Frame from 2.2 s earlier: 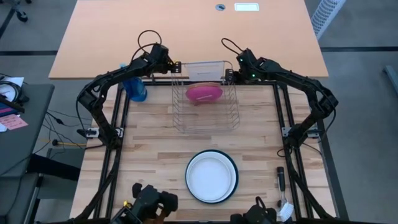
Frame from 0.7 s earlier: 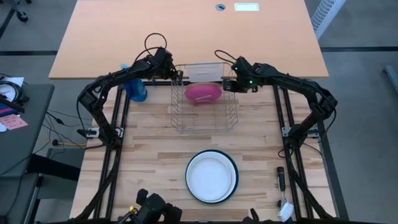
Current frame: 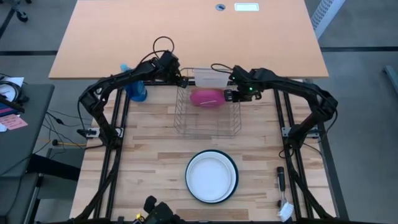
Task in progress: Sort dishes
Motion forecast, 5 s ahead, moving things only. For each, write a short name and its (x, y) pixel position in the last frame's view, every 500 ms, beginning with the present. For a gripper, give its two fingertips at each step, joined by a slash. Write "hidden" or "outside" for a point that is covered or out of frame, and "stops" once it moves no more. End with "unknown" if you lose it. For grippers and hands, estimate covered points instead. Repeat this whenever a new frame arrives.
left gripper: (183, 87)/(185, 85) (184, 83)/(185, 80) (192, 85)/(193, 83) (198, 95)/(200, 93) (209, 112)/(210, 110) (201, 143)/(205, 139) (192, 171)/(200, 166) (198, 174)/(207, 172) (201, 174)/(210, 173) (201, 173)/(208, 173) (203, 170)/(207, 171)
right gripper: (226, 98)/(226, 96) (230, 96)/(230, 94) (234, 84)/(233, 82) (236, 79)/(235, 77) (239, 83)/(239, 81) (241, 86)/(241, 84) (243, 90)/(242, 88) (248, 97)/(248, 96) (262, 102)/(262, 100) (268, 103)/(268, 101) (268, 102)/(268, 100)

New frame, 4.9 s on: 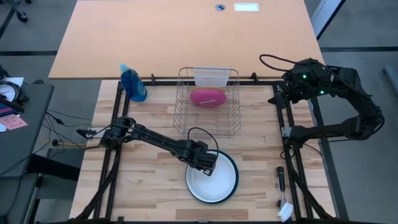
white plate: (211, 177) (215, 172) (218, 159) (218, 156) (218, 153) (219, 151) (219, 150) (244, 117) (274, 76) (304, 34) (288, 34)
left gripper: (203, 171)/(206, 172) (204, 166)/(206, 166) (200, 154)/(201, 152) (199, 148)/(201, 147) (199, 143)/(200, 141) (199, 141)/(200, 139) (198, 141)/(200, 138) (195, 135)/(198, 129) (191, 128)/(194, 118) (186, 120)/(191, 107) (185, 119)/(190, 105)
right gripper: (268, 102)/(268, 100) (268, 108)/(267, 105) (271, 143)/(266, 134) (258, 154)/(252, 143) (246, 165)/(239, 152) (241, 166)/(236, 156) (238, 165)/(235, 159) (259, 141)/(257, 136) (286, 112)/(285, 105) (313, 83)/(313, 75) (311, 74)/(311, 66)

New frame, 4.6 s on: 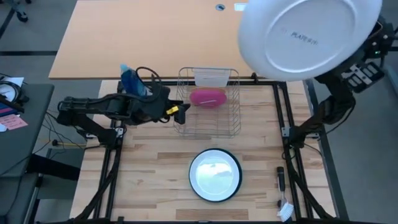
white plate: (310, 26) (282, 36) (260, 48) (260, 70) (259, 92) (266, 106) (273, 115) (279, 112) (271, 116) (265, 116) (266, 106)
left gripper: (185, 119)/(190, 105) (185, 119)/(190, 105) (185, 119)/(190, 106) (186, 117)/(189, 109) (186, 115)/(187, 112) (191, 113)/(192, 111) (198, 111)/(198, 109) (203, 108)/(203, 105) (213, 116)/(211, 110) (215, 116)/(212, 110) (213, 104)/(211, 98)
right gripper: (318, 77)/(318, 68) (309, 74)/(309, 66) (302, 74)/(300, 67) (300, 89)/(297, 82) (298, 105)/(294, 98) (294, 124)/(291, 118) (291, 138)/(289, 132) (291, 137)/(289, 130) (290, 138)/(289, 131) (292, 132)/(290, 127) (295, 120)/(292, 115)

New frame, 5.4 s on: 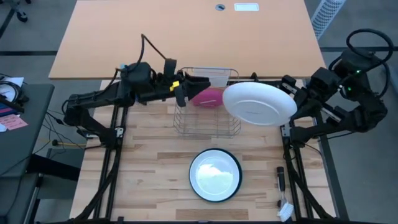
white plate: (260, 104) (258, 101) (255, 98) (254, 97) (252, 96) (246, 97) (237, 103) (232, 100) (218, 83) (207, 70) (202, 75)
left gripper: (210, 84)/(209, 79) (209, 81)/(207, 75) (208, 82)/(206, 75) (209, 85)/(206, 75) (209, 88)/(206, 75) (210, 91)/(208, 78) (213, 100)/(212, 86) (210, 102)/(207, 91) (202, 93)/(200, 87) (194, 87)/(192, 85) (186, 93)/(184, 90)
right gripper: (290, 118)/(288, 113) (288, 115)/(286, 110) (284, 111)/(282, 106) (282, 109)/(280, 104) (280, 107)/(278, 102) (273, 107)/(270, 101) (263, 109)/(261, 104) (260, 105)/(258, 99) (258, 84)/(257, 81) (257, 71)/(257, 69) (260, 83)/(259, 81)

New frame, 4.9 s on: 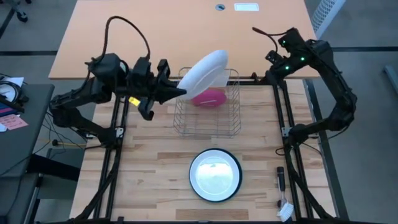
white plate: (202, 75) (201, 78) (201, 75) (202, 74) (207, 79) (207, 81) (207, 84) (205, 88) (201, 96) (198, 104) (196, 108)
left gripper: (187, 92)/(185, 90) (185, 95)/(183, 92) (185, 90)/(183, 88) (189, 87)/(187, 85) (196, 89)/(194, 86) (196, 91)/(194, 87) (195, 91)/(194, 88) (195, 93)/(193, 90) (192, 100)/(191, 96) (188, 106)/(188, 103) (188, 109)/(188, 106)
right gripper: (260, 83)/(259, 81) (260, 84)/(259, 82) (264, 89)/(263, 87) (266, 90)/(265, 88) (273, 57)/(272, 54) (279, 15)/(279, 10) (274, 34)/(274, 30) (268, 53)/(268, 50) (258, 73)/(258, 70) (248, 93)/(248, 90) (243, 101)/(243, 100)

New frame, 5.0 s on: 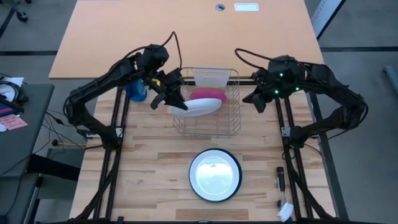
white plate: (196, 108) (205, 114) (207, 117) (210, 101) (210, 103) (212, 103) (214, 101) (213, 102) stops
brown plate: (208, 95) (208, 95) (208, 95) hidden (208, 95) (208, 95) (208, 95) (208, 95) (208, 94) (209, 91) (209, 86)
left gripper: (188, 109)/(188, 106) (196, 113)/(196, 110) (201, 113)/(201, 110) (205, 98)/(205, 95) (205, 100)/(205, 97) (205, 102)/(205, 99) stops
right gripper: (243, 101)/(243, 100) (245, 102)/(245, 100) (248, 111)/(248, 110) (250, 106)/(250, 104) (251, 103)/(251, 101) (251, 108)/(251, 106) (251, 115)/(251, 113) stops

